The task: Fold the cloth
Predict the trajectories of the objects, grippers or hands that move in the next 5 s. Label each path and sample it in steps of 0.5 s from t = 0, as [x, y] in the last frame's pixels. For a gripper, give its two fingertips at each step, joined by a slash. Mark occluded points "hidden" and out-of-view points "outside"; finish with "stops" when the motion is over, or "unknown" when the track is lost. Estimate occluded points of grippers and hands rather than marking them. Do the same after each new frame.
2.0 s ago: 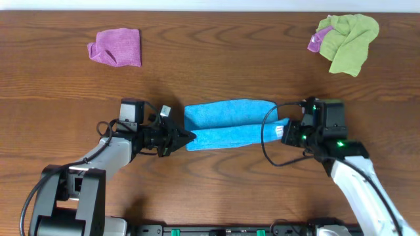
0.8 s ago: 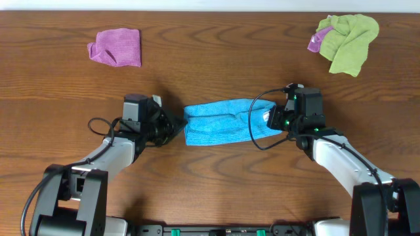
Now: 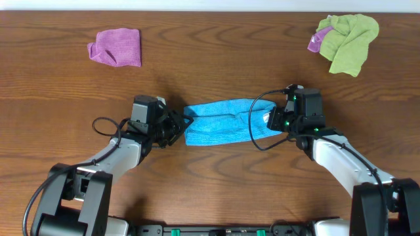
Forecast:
robot's left gripper: [184, 128]/[192, 119] [191, 125]/[196, 119] [196, 124]/[200, 119] [200, 113]/[201, 112] [196, 104]/[196, 104] [192, 107]/[192, 107] [187, 111]/[188, 110] [181, 110]/[184, 107] [181, 111]/[186, 104] [200, 111]/[201, 111] [200, 118]/[200, 118]
robot's right gripper: [271, 112]/[271, 112] [271, 113]/[271, 113] [271, 114]/[271, 114] [270, 115]/[270, 115] [271, 108]/[271, 108] [269, 102]/[269, 102] [260, 103]/[260, 103] [263, 103]/[267, 103] [265, 98]/[284, 100] [265, 123]/[286, 129] [264, 122]/[284, 133]

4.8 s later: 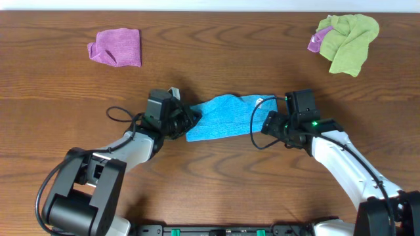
blue cloth: [230, 117] [230, 117] [230, 117] [230, 118] [228, 119] [223, 119] [215, 121] [212, 121] [208, 122] [206, 123] [203, 123]
robot's left gripper: [200, 116]/[201, 116] [196, 120]/[196, 119] [195, 124]/[195, 124] [195, 125]/[195, 125] [195, 125]/[195, 125] [195, 125]/[195, 125] [195, 126]/[196, 125] [198, 125]/[198, 125] [193, 123]/[193, 123] [173, 123]/[174, 123] [162, 123]/[163, 122]
robot's right gripper: [264, 124]/[285, 134] [264, 119]/[283, 131] [263, 117]/[281, 130] [262, 107]/[275, 116] [266, 111]/[266, 111] [253, 106]/[253, 106] [229, 110]/[229, 110] [216, 107]/[216, 107] [204, 107]/[204, 107] [194, 114]/[194, 114] [182, 121]/[186, 119]

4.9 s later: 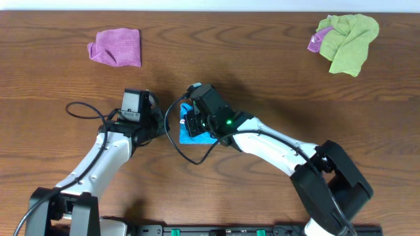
robot's left gripper: [164, 123]/[164, 123] [160, 122]/[161, 122] [147, 122]/[172, 111] [162, 125]/[184, 112] [176, 134]/[194, 120] [180, 145]/[193, 125] [168, 158]/[182, 137] [169, 159]/[182, 137] [174, 154]/[186, 133] [183, 148]/[194, 127] [192, 137]/[203, 118]
robot's right gripper: [185, 119]/[187, 118] [168, 132]/[179, 126] [192, 118]/[215, 108] [268, 114]/[299, 104] [285, 154]/[318, 146] stops

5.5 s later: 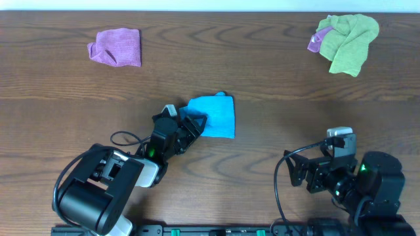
blue cloth: [209, 116] [200, 100] [186, 66] [167, 30] [147, 14] [137, 13] [130, 21] [128, 30] [125, 35] stops
robot's left gripper: [196, 129]/[205, 118] [198, 126]/[198, 126] [187, 78]/[187, 77] [156, 24]/[156, 23] [142, 7]/[142, 7] [130, 9]/[130, 9] [124, 14]/[124, 14] [125, 32]/[125, 32] [112, 39]/[112, 38] [92, 54]/[107, 38] [69, 45]/[87, 27]

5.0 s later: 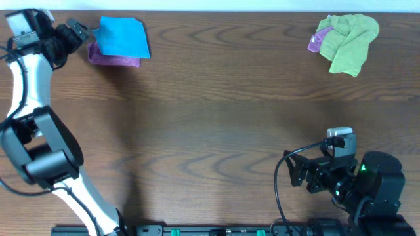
robot's left gripper: [68, 44]/[86, 26] [80, 18]/[98, 2] [108, 27]/[122, 16] [110, 49]/[143, 56] [104, 106]/[141, 113] [105, 145]/[140, 148] [107, 162]/[141, 163] [108, 169]/[142, 172] [106, 172]/[140, 174] [101, 173]/[135, 173] [101, 173]/[135, 173]

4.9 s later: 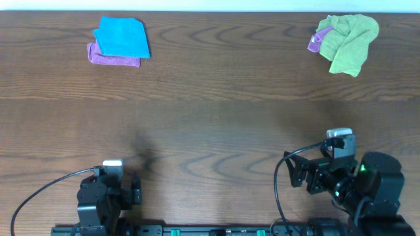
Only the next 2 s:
robot's right gripper: [286, 153]/[319, 148] [290, 161]/[324, 156] [286, 167]/[319, 162] stops

